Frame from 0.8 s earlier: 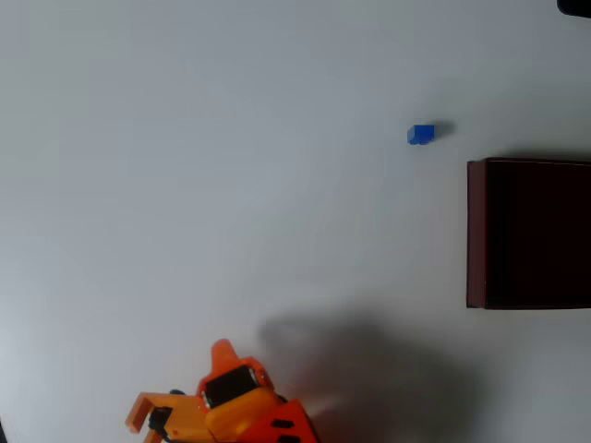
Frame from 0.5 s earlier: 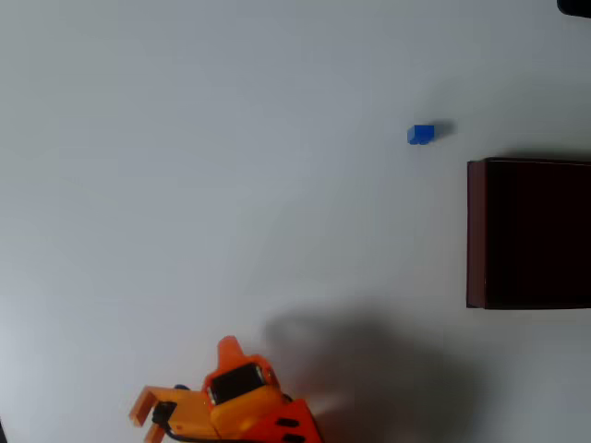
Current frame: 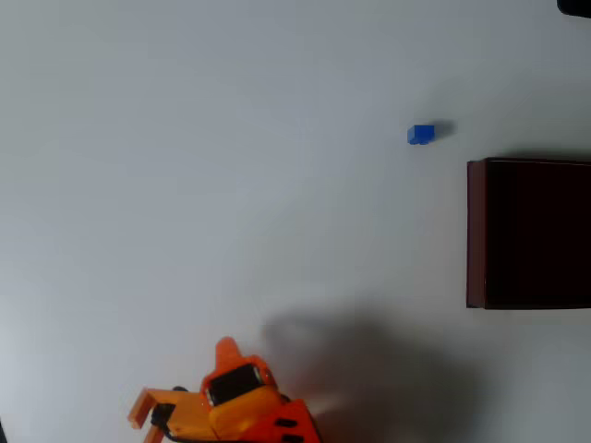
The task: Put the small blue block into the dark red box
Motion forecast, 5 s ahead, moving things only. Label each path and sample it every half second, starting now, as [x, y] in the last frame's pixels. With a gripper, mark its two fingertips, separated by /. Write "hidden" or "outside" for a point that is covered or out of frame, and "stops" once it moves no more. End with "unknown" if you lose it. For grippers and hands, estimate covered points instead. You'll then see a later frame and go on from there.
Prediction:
gripper: [232, 348]/[232, 348] [230, 340]/[228, 332] [262, 285]/[266, 255] [348, 196]/[374, 164] [390, 157]/[427, 133] [412, 154]/[458, 152] [401, 135]/[447, 137] [401, 131]/[447, 134] [416, 140]/[461, 144] [410, 142]/[454, 146] [414, 144]/[424, 145]

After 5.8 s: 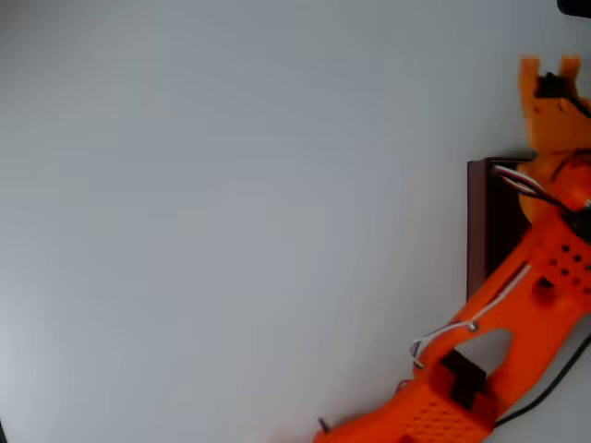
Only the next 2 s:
gripper: [544, 170]/[555, 168] [558, 234]/[582, 233] [543, 267]/[572, 260] [422, 304]/[423, 304] [250, 337]/[250, 337]

